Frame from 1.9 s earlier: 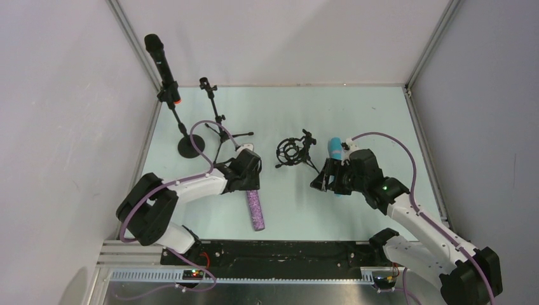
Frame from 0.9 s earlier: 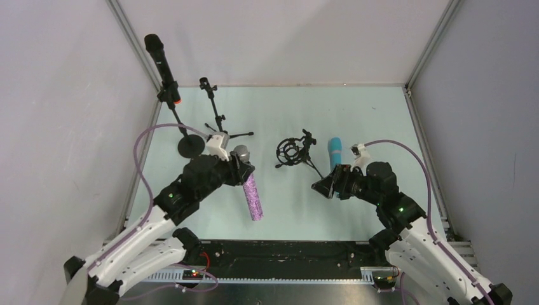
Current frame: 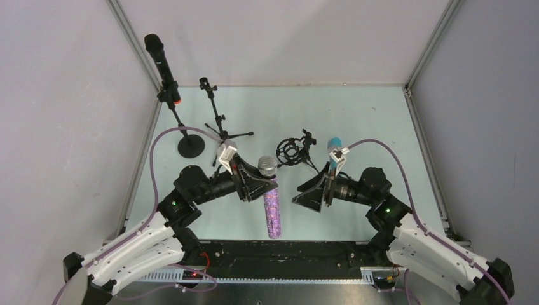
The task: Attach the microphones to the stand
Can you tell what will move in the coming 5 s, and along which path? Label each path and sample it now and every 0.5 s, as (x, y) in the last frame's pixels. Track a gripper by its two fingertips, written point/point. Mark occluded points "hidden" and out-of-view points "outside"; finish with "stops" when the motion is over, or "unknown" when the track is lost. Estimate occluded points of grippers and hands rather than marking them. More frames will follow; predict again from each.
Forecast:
purple glitter microphone: (270, 196) (272, 200) (273, 200) (274, 199) (275, 199) (287, 193) (297, 189) (306, 176) (301, 158) (296, 140) (290, 123)
robot's left gripper: (274, 176)/(277, 183) (280, 179)/(283, 187) (280, 179)/(283, 187) (279, 178)/(282, 185) (274, 171)/(281, 189) (260, 169)/(272, 184) (240, 165)/(260, 172) (225, 160)/(250, 167) (222, 156)/(246, 163) (220, 157)/(244, 163) (218, 162)/(241, 166)
robot's right gripper: (292, 199)/(297, 188) (273, 206)/(275, 194) (268, 202)/(269, 191) (265, 200)/(265, 194) (265, 201)/(267, 195) (277, 195)/(280, 188) (288, 189)/(293, 184) (296, 176)/(301, 171) (302, 136)/(310, 132) (293, 122)/(300, 116) (279, 127)/(287, 117)

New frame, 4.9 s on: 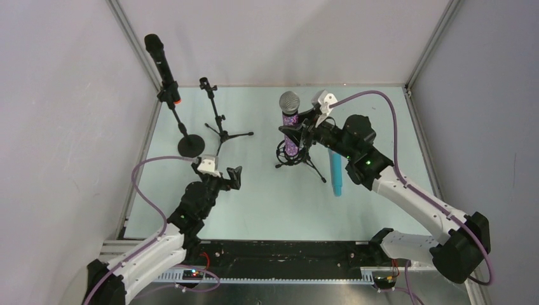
purple glitter microphone: (291, 123) (285, 126) (284, 127) (284, 128) (286, 132) (287, 135) (289, 136) (289, 146) stops
robot's right gripper: (281, 125)/(288, 116) (276, 130)/(282, 120) (274, 129)/(280, 119) (275, 132)/(281, 123) (277, 137)/(283, 127) (278, 141)/(285, 131) (280, 141)/(288, 131) (279, 144)/(294, 126) (289, 146)/(307, 129) (301, 157)/(318, 143) (300, 169)/(311, 157)

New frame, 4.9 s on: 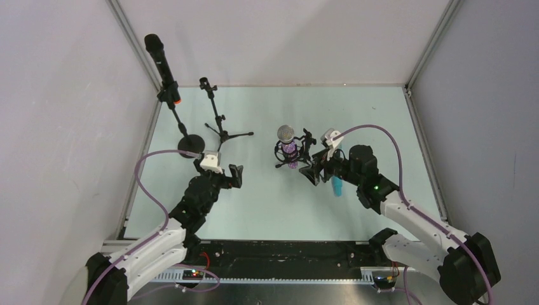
purple glitter microphone: (289, 146) (287, 141) (284, 135) (287, 125) stops
robot's right gripper: (300, 169)/(312, 156) (294, 173)/(303, 163) (282, 169)/(289, 159) (275, 155)/(287, 144) (274, 156)/(291, 143) (283, 157)/(299, 141) (311, 137)/(331, 127) (305, 142)/(321, 130) (300, 144)/(312, 133) (299, 138)/(305, 132) (297, 139)/(303, 133)

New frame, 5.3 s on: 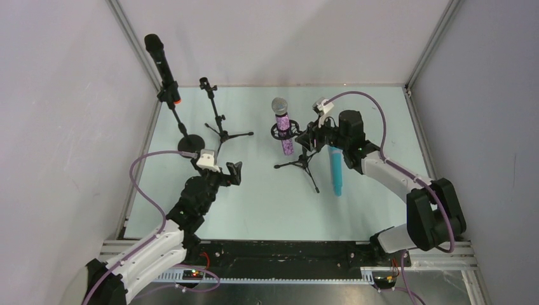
purple glitter microphone: (283, 125) (284, 119) (290, 107) (296, 93) (309, 79) (358, 66) (397, 68) (400, 80) (399, 91) (388, 100) (379, 109)
black tripod stand with ring shock mount: (297, 152) (298, 150) (301, 141) (306, 130) (315, 120) (352, 113) (381, 114) (382, 124) (381, 132) (375, 138) (371, 143)
robot's right gripper: (296, 138)/(302, 133) (297, 133)/(303, 128) (301, 118)/(308, 113) (306, 111)/(313, 106) (317, 95)/(326, 90) (361, 85)/(372, 83) (396, 88)/(408, 91) (396, 104)/(407, 107) (394, 107)/(404, 110) (388, 111)/(398, 114) (373, 126)/(383, 129)

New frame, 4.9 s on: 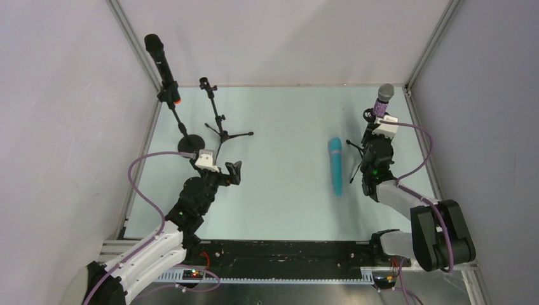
purple glitter microphone: (379, 109) (379, 112) (379, 117) stops
blue microphone: (336, 166) (336, 166) (334, 166) (330, 166) (324, 165) (321, 165) stops
robot's left gripper: (216, 157)/(239, 161) (216, 157)/(239, 161) (216, 157)/(239, 161) (216, 157)/(239, 161) (216, 158)/(239, 161) (218, 159)/(241, 162) (220, 146)/(244, 149) (202, 107)/(229, 103) (204, 101)/(230, 95) (206, 96)/(228, 91) (216, 94)/(221, 93)
robot's right gripper: (374, 126)/(384, 129) (373, 127)/(383, 131) (371, 131)/(381, 134) (367, 133)/(386, 139) (364, 134)/(390, 141) (356, 152)/(380, 160) (336, 175)/(358, 178) (324, 184)/(345, 184) stops

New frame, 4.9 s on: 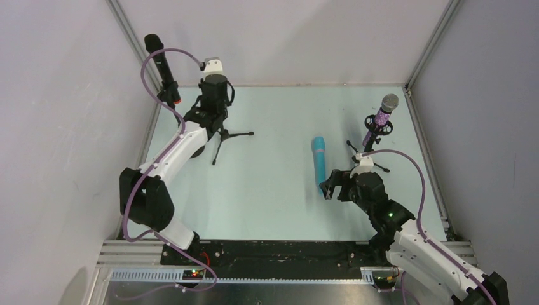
black tripod stand with clip holder: (221, 122) (234, 121) (247, 121) (261, 143) (272, 159) (282, 174) (285, 177) stops
robot's left gripper: (215, 94)/(221, 93) (229, 95)/(234, 95) (240, 96)/(245, 98) (261, 118)/(264, 122) (277, 140)/(278, 145) (285, 154)/(285, 159) (290, 153)/(288, 170) (289, 146)/(288, 173) (278, 135)/(281, 164) (252, 127)/(267, 153) (224, 134)/(247, 147)

